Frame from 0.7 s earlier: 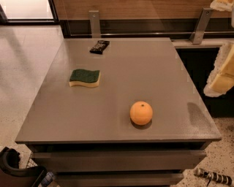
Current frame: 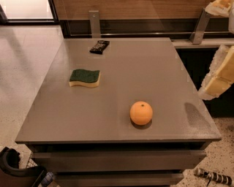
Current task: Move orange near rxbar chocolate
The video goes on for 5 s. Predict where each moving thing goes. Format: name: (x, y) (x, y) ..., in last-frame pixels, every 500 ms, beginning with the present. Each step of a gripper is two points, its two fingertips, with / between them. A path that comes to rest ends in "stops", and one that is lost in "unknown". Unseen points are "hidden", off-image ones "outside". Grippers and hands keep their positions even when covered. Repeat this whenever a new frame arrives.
robot gripper: (200, 95)/(206, 10) (189, 106)/(197, 30) (174, 116)/(183, 46) (163, 123)/(171, 56) (160, 126)/(168, 65) (157, 131)/(164, 76) (154, 134)/(160, 83) (149, 138)/(153, 87) (141, 134)/(145, 90) (132, 125)/(136, 96) (130, 121)/(132, 100)

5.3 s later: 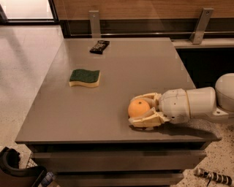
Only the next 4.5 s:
orange: (139, 110) (137, 103) (131, 83) (125, 58) (128, 41) (125, 39) (123, 38) (120, 45) (118, 46) (118, 46)
robot gripper: (129, 120)/(131, 102) (128, 112)/(130, 95) (122, 91)/(125, 78) (117, 65)/(120, 55) (120, 48)/(123, 38) (117, 45)/(121, 37) (115, 43)/(118, 36) (113, 50)/(116, 43) (111, 51)/(114, 43) (110, 51)/(114, 43)

